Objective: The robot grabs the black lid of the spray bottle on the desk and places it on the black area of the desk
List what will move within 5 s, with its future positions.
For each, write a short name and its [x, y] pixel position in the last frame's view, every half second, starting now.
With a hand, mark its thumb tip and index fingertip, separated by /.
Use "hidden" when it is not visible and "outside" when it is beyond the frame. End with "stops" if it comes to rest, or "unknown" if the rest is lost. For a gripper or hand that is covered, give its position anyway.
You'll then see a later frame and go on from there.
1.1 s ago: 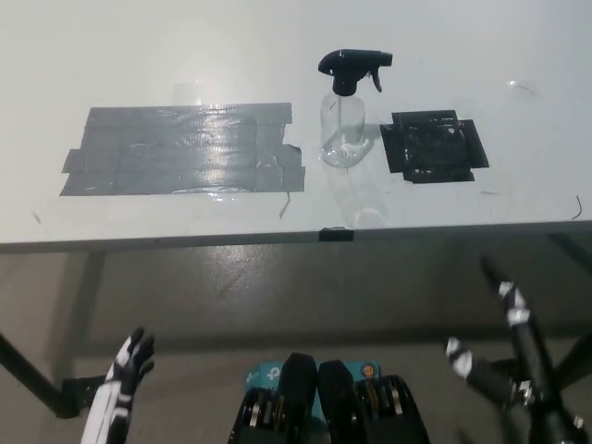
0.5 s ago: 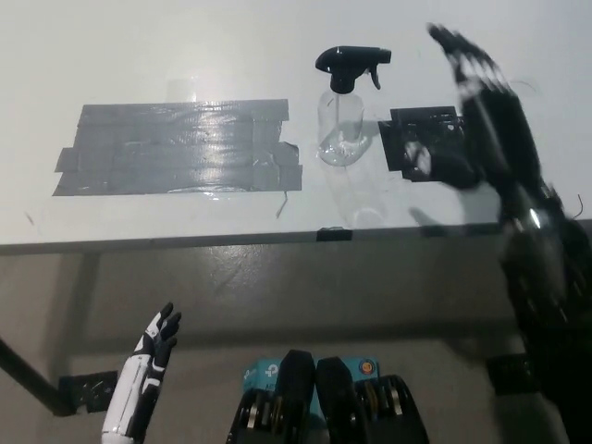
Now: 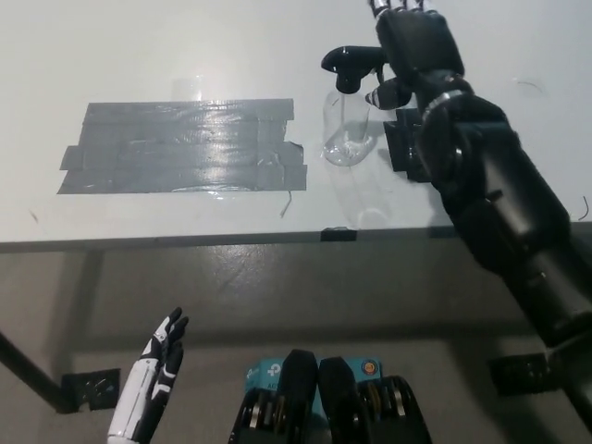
black spray bottle lid: [356, 67] [353, 67] [352, 67] [352, 67] [353, 65] [353, 52] [350, 36] hidden hidden [455, 26] [434, 24]
left robot hand: [179, 345]/[179, 309] [197, 348]/[191, 302] [205, 349]/[196, 302] [211, 351]/[207, 307] [215, 353]/[217, 315] [216, 352]/[221, 316] [218, 349]/[222, 313] [220, 348]/[223, 313] [221, 350]/[224, 313] [227, 352]/[229, 317] [228, 351]/[229, 313]
right robot hand: [366, 98]/[364, 0] [370, 110]/[354, 7] [371, 107]/[352, 6] [366, 100]/[344, 3] [367, 90]/[356, 27] [366, 68]/[361, 36] [364, 48]/[357, 17] outside outside [474, 31]/[472, 4] [454, 27]/[441, 1]

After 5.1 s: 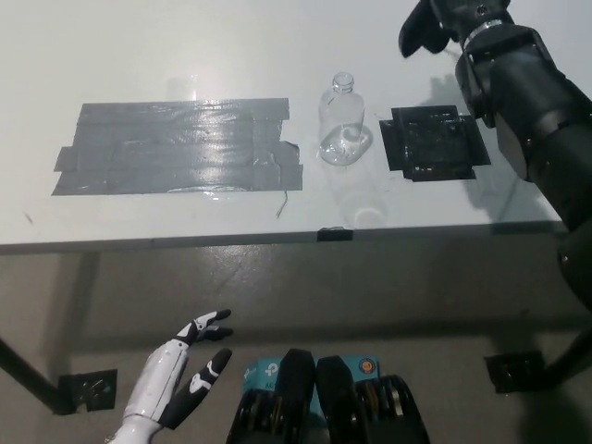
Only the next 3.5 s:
black spray bottle lid: [430, 24] [443, 73] [431, 135] [430, 138] [432, 145] [437, 146] [428, 147] [434, 148]
left robot hand: [228, 351]/[229, 312] [229, 336]/[228, 292] [229, 328]/[226, 283] [229, 324]/[226, 277] [230, 319]/[226, 273] [232, 307]/[217, 252] [229, 314]/[216, 260] [227, 341]/[216, 290]
right robot hand: [450, 26]/[435, 0] [460, 70]/[444, 44] [454, 107]/[434, 26] [447, 110]/[431, 28] [417, 45]/[428, 0] [408, 123]/[391, 8] [400, 321]/[413, 217] [400, 380]/[416, 278]

